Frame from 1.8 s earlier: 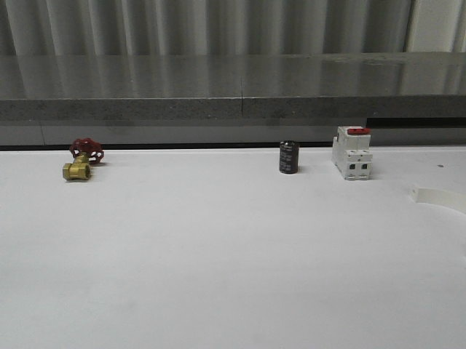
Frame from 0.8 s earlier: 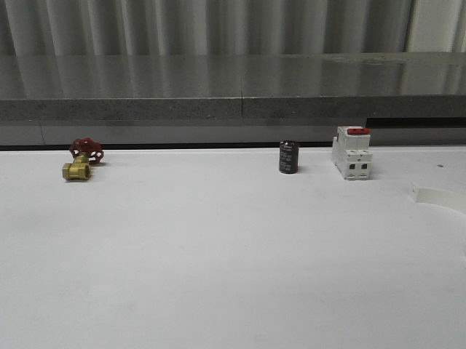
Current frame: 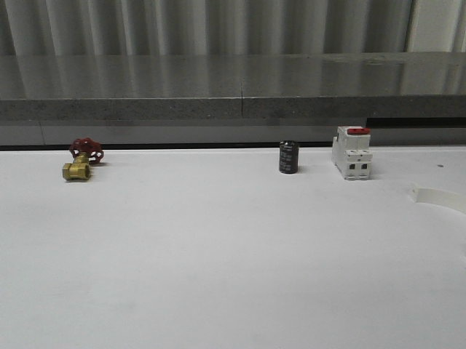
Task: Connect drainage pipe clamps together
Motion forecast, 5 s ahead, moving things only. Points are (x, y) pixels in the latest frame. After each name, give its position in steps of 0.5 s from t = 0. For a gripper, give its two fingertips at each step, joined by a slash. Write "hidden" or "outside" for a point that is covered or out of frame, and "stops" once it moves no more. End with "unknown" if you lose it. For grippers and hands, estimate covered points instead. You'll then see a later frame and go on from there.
white half-ring pipe clamp: hidden hidden hidden hidden hidden hidden hidden hidden (107, 168) (132, 190) (157, 212)
robot's left gripper: outside outside outside outside outside outside outside outside (106, 155)/(119, 154) (146, 202)/(159, 201) (144, 206)/(162, 204)

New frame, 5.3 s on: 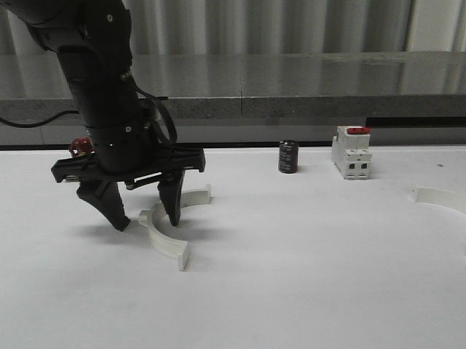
robot's left gripper: (130, 208)/(173, 205) (121, 134)/(168, 134) outside outside stops

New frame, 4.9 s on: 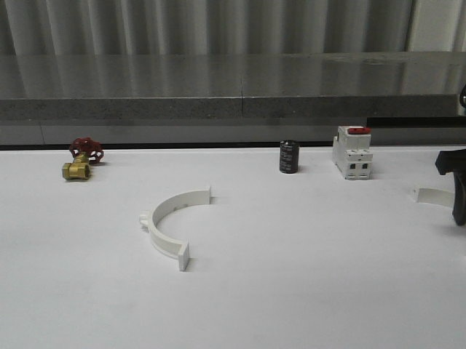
white half-ring pipe clamp: (460, 217) (459, 214) (439, 198) (346, 184) (297, 196) (293, 197) (269, 199) (242, 213) (230, 225) (226, 228) (224, 228)
robot's right gripper: outside outside outside (360, 184)/(379, 188) (308, 197)/(326, 199) (317, 202)/(335, 204) (288, 199)/(306, 201) (262, 218)/(280, 219) (251, 221)/(268, 223) (249, 230)/(266, 233) (243, 229)/(266, 232)

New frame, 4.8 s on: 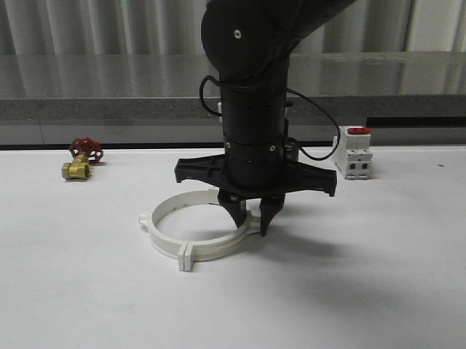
robot's right gripper: (248, 230)/(265, 232) (232, 227)/(276, 233) (225, 197)/(270, 199) (266, 120)/(315, 120) (454, 100)/outside outside stops

